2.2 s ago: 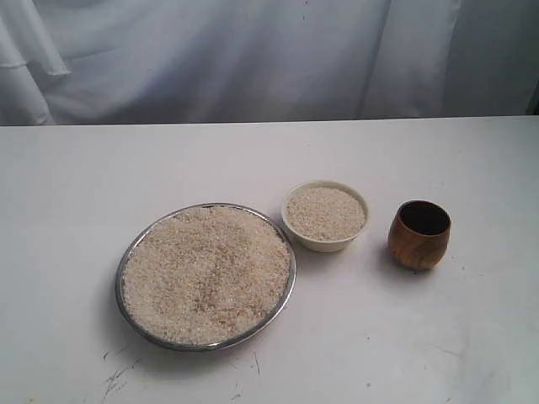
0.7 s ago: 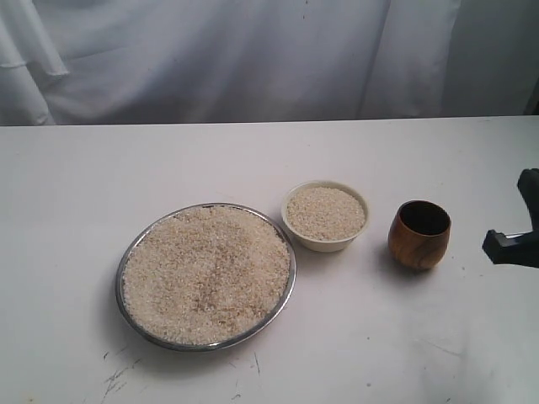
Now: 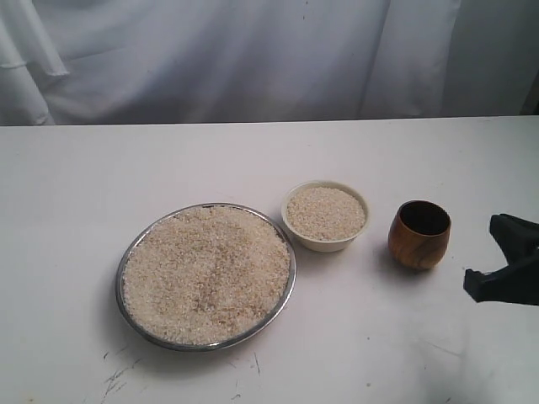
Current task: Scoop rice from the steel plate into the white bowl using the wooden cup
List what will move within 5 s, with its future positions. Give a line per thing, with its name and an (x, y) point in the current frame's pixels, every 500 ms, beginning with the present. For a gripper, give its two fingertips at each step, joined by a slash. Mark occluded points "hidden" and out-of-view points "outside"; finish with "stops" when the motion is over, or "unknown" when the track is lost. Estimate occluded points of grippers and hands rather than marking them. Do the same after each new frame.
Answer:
wooden cup: (419, 235) (419, 235) (419, 235) (419, 235) (419, 235) (417, 235) (412, 237) (405, 221) (357, 144) (294, 148) (253, 186)
robot's right gripper: (500, 220)/(500, 220) (484, 222)/(489, 220) (418, 275)/(494, 240) (415, 261)/(489, 237) (390, 251)/(453, 230) (384, 251)/(441, 234) (383, 251)/(426, 240) (388, 248)/(432, 235) (340, 179)/(385, 144) (285, 157)/(300, 96) (264, 208)/(245, 154)

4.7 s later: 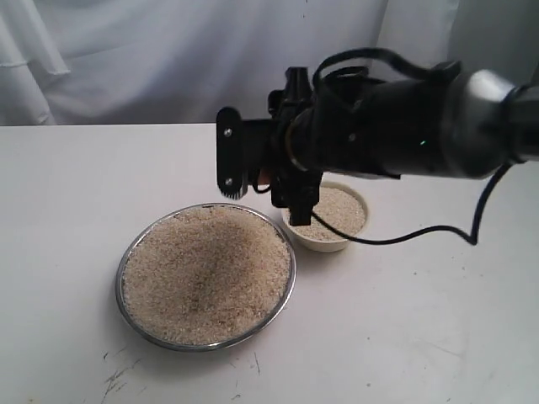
wooden cup: (280, 160) (236, 204) (228, 226) (220, 248) (212, 266) (213, 266) (202, 254) (220, 189) (249, 165) (286, 167) (323, 170)
robot's right gripper: (281, 181)/(279, 122) (266, 212)/(238, 164) (267, 203)/(228, 166) (247, 241)/(205, 206) (243, 281)/(201, 243) (228, 289)/(202, 240) (212, 291)/(209, 236) (199, 227)/(209, 171) (290, 178)/(297, 125) (351, 171)/(345, 117) (360, 187)/(340, 140)

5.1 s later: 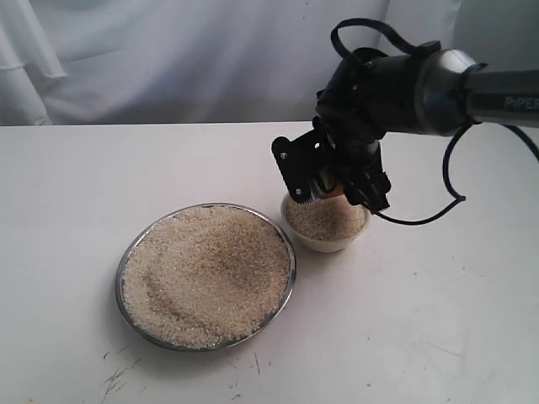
wooden cup: (330, 170) (331, 170) (332, 170) (334, 167) (331, 167) (333, 167) (325, 166) (317, 179) (226, 179) (219, 236) (210, 248)
robot's right gripper: (360, 190)/(337, 144) (372, 181)/(344, 138) (372, 172)/(339, 133) (375, 166)/(338, 130) (372, 162)/(331, 129) (375, 155)/(331, 123) (365, 151)/(318, 124) (359, 174)/(316, 140) (242, 188)/(214, 138) (242, 208)/(201, 176) (228, 215)/(185, 187)

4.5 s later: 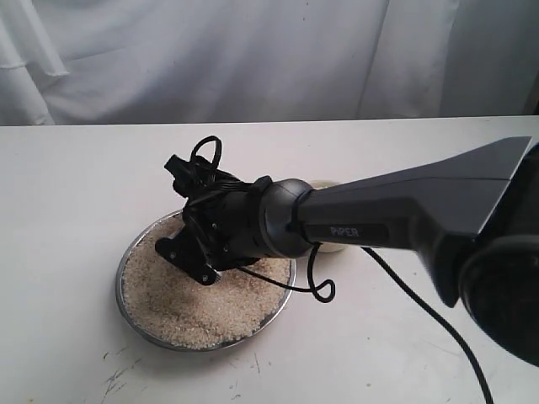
wooden cup: (219, 236) (210, 248) (200, 261) (196, 264) (199, 254) (205, 210) (260, 162) (316, 146) (332, 162) (328, 166) (334, 167)
robot's right gripper: (242, 208)/(201, 176) (228, 215)/(185, 187) (217, 252)/(176, 219) (217, 280)/(185, 237) (215, 276)/(199, 226) (210, 246)/(205, 192) (268, 186)/(262, 131) (351, 158)/(336, 106) (364, 175)/(337, 131) (365, 168)/(331, 127) (376, 162)/(338, 125)

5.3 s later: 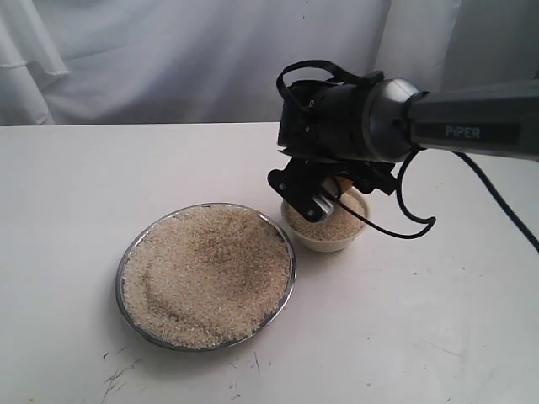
wooden cup: (329, 175) (327, 172) (325, 168) (320, 165) (315, 162) (308, 155) (262, 167) (210, 223) (197, 252) (195, 262) (198, 262)
robot's right gripper: (370, 170)/(330, 137) (369, 166)/(326, 136) (368, 157)/(323, 129) (366, 151)/(319, 125) (363, 142)/(314, 118) (354, 152)/(315, 114) (264, 177)/(245, 123) (228, 228)/(192, 189) (205, 245)/(164, 208) (211, 276)/(173, 235) (214, 279)/(186, 232)

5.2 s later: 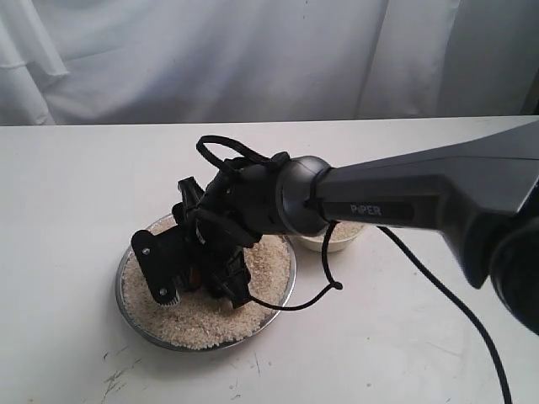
wooden cup: (200, 260) (209, 211) (296, 152) (331, 156) (331, 170) (328, 174) (324, 169) (321, 159) (344, 142) (401, 125) (465, 108)
robot's right gripper: (216, 279)/(193, 230) (224, 230)/(201, 179) (313, 166)/(289, 117) (367, 163)/(338, 119) (372, 169)/(335, 132) (371, 165)/(329, 134) (370, 156)/(324, 128) (372, 148)/(325, 121) (367, 180)/(363, 129) (411, 103)/(465, 70) (421, 125)/(481, 120)

